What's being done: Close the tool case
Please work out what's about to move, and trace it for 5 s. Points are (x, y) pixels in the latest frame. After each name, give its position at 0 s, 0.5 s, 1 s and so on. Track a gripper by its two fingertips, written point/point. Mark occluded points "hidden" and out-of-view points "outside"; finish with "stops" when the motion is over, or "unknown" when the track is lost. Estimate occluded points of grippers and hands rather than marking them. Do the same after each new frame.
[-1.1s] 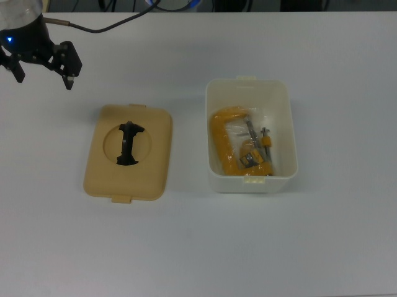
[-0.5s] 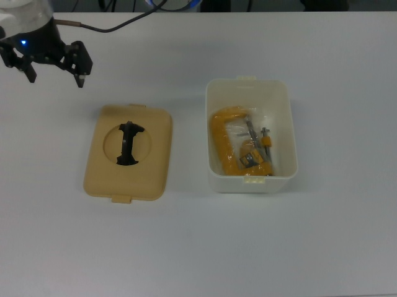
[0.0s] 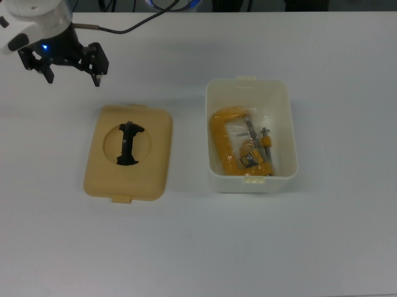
yellow lid with black handle: (128, 153) (128, 153) (128, 153) (128, 153) (128, 153) (122, 155) (100, 139) (87, 104) (102, 96) (133, 109) (169, 110)
gripper: (53, 80)/(96, 84) (92, 115)/(131, 121) (95, 118)/(134, 125) (106, 127)/(141, 135) (115, 133)/(133, 137) (121, 138)/(126, 139) (98, 125)/(103, 126) (76, 77)/(81, 78) (92, 76)/(97, 76) (126, 90)/(131, 90) (169, 91)/(174, 91)

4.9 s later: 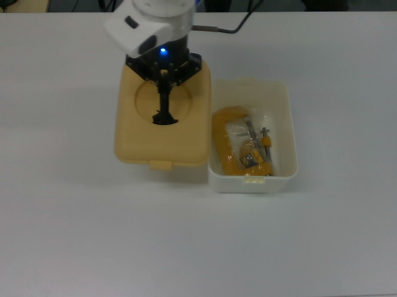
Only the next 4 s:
yellow lid with black handle: (163, 110) (193, 110) (223, 112) (244, 120) (250, 120) stops
gripper: (160, 90)/(166, 91) (192, 91)/(197, 91) (227, 92)/(232, 92) (246, 103)/(251, 103) (251, 103)/(264, 104) (242, 102)/(277, 105) (232, 97)/(274, 100) (185, 68)/(230, 70) (111, 52)/(159, 54)

